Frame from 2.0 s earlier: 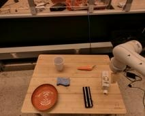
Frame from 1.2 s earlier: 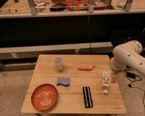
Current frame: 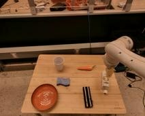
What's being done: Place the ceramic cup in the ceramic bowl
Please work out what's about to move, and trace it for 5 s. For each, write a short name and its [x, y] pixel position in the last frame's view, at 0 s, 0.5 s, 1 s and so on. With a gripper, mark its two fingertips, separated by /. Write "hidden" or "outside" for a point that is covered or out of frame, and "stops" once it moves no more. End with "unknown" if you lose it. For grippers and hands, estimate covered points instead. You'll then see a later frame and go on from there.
robot's right gripper: [107, 77]/[102, 61] [101, 72]/[95, 57] [95, 70]/[88, 55] [92, 67]/[85, 53] [87, 65]/[80, 51] [84, 64]/[77, 50] [80, 63]/[73, 49] [77, 62]/[71, 49] [75, 62]/[69, 48] [73, 62]/[67, 48] [72, 62]/[66, 48]

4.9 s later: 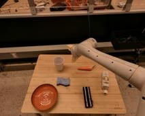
robot's right gripper: [72, 62]/[66, 48] [71, 61]/[66, 48] [70, 61]/[65, 48] [70, 60]/[64, 47] [70, 59]/[64, 46] [69, 59]/[64, 46] [67, 60]/[62, 48] [66, 62]/[60, 49] [65, 63]/[59, 50] [64, 64]/[58, 52] [63, 65]/[58, 53]

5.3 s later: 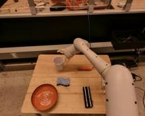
robot's right gripper: [63, 65]/[57, 53] [63, 67]/[57, 55] [63, 68]/[56, 57] [62, 68]/[55, 58] [60, 67]/[56, 62] [59, 64]/[58, 64] [59, 65]/[58, 64] [59, 65]/[58, 64] [59, 66]/[58, 65] [60, 66]/[58, 65] [60, 67]/[59, 66]

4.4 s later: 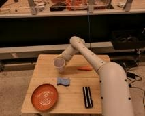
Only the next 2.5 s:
translucent white cup: [60, 65] [60, 66] [60, 67] [60, 67] [58, 69] [56, 71]
robot's right gripper: [60, 66]/[58, 65] [60, 67]/[59, 66] [60, 67]/[59, 67] [60, 69]/[59, 68] [59, 72]/[58, 71] [56, 73]/[55, 72]

